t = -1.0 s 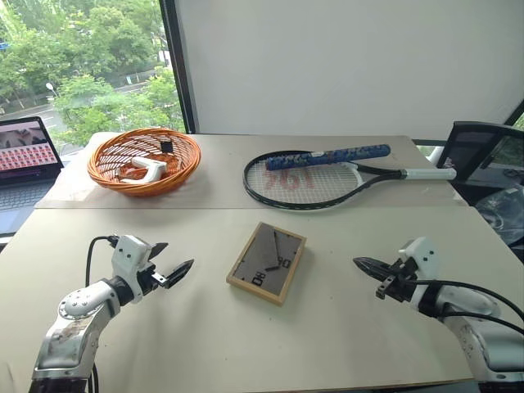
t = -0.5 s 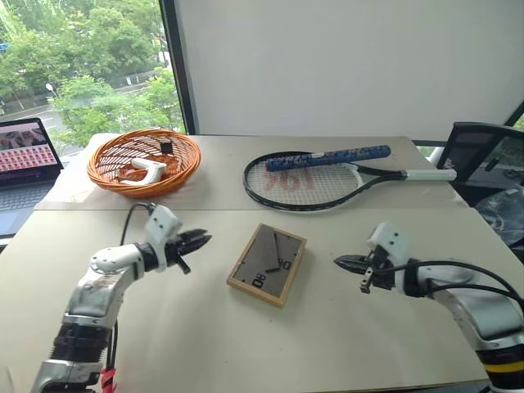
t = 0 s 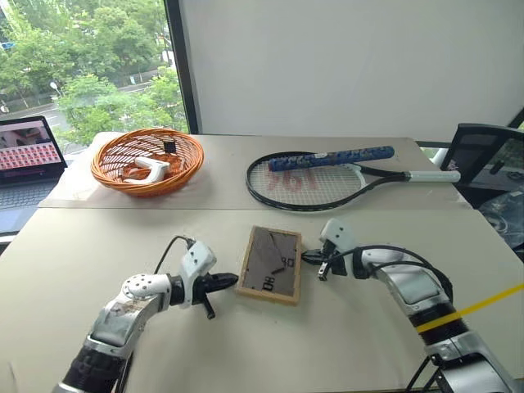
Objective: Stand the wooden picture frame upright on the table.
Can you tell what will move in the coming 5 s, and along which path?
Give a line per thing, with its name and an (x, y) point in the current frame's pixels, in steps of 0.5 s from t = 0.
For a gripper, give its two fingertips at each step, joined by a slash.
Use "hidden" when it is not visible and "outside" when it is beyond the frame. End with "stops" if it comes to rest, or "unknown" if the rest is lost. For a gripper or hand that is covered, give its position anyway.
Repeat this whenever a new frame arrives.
wooden picture frame: (270, 265) (277, 269) (277, 270) (277, 270) (277, 270) (275, 272) (273, 265) (273, 255) (276, 248) (286, 246) (270, 231)
left gripper: (239, 278)/(237, 276) (238, 278)/(237, 276) (243, 279)/(241, 276) (234, 271)/(230, 270) (255, 284)/(247, 284) (276, 287)/(267, 290) (275, 287)/(268, 289) (269, 281)/(263, 281) (269, 276)/(264, 273) (276, 269)/(270, 268) (260, 254)/(255, 256)
right gripper: (300, 257)/(302, 255) (306, 271)/(307, 269) (306, 283)/(307, 281) (313, 281)/(315, 278) (318, 272)/(320, 269) (302, 275)/(303, 272) (302, 264)/(304, 262) (290, 252)/(296, 236) (275, 260)/(282, 233) (286, 269)/(293, 232) (347, 237)/(365, 205)

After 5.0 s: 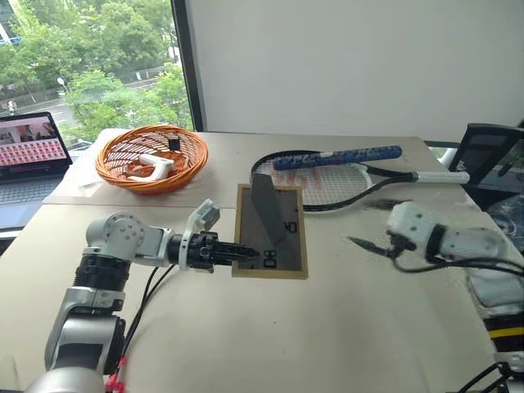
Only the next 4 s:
wooden picture frame: (270, 231) (275, 236) (277, 237) (272, 227) (261, 214) (254, 212) (249, 217) (246, 222) (246, 222)
left gripper: (260, 254)/(255, 256) (259, 256)/(257, 259) (254, 254)/(255, 258) (222, 237)/(230, 249) (203, 242)/(217, 256) (195, 242)/(211, 257) (194, 241)/(210, 256) (193, 241)/(209, 255) (156, 245)/(181, 260)
right gripper: (347, 237)/(365, 205) (317, 227)/(322, 198) (301, 227)/(297, 208) (288, 228)/(286, 215) (267, 232)/(269, 226) (255, 239)/(259, 234) (251, 251)/(257, 244) (252, 260)/(259, 251) (323, 264)/(341, 245)

